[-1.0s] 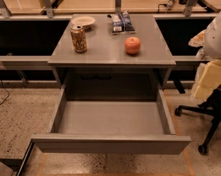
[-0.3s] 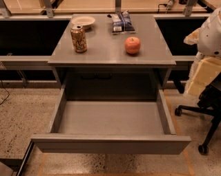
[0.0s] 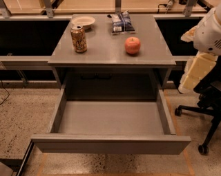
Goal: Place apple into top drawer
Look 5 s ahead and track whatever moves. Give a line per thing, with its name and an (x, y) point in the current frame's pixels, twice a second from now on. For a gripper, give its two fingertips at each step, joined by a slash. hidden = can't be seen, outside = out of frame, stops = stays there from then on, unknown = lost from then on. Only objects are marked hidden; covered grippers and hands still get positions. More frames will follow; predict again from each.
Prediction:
robot gripper: (182, 90)/(182, 38) (178, 89)/(180, 39) (168, 85)/(175, 40) (157, 74)/(167, 35) (151, 69)/(162, 34) (147, 67)/(160, 34) (144, 66)/(157, 34) (139, 62)/(153, 34) (133, 58)/(146, 33) (126, 54)/(138, 34) (123, 53)/(130, 39)

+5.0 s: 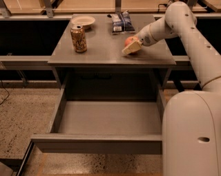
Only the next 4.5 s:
red apple: (133, 45) (136, 45) (137, 47) (137, 52) (136, 56) (129, 72) (122, 88) (116, 104) (113, 115) (114, 116)
robot gripper: (123, 53)/(130, 39) (127, 51)/(133, 39) (129, 54)/(133, 41) (128, 60)/(132, 46) (128, 66)/(131, 50) (121, 82)/(124, 65) (115, 98)/(117, 81) (109, 114)/(111, 97) (107, 124)/(109, 108) (107, 124)/(109, 107)

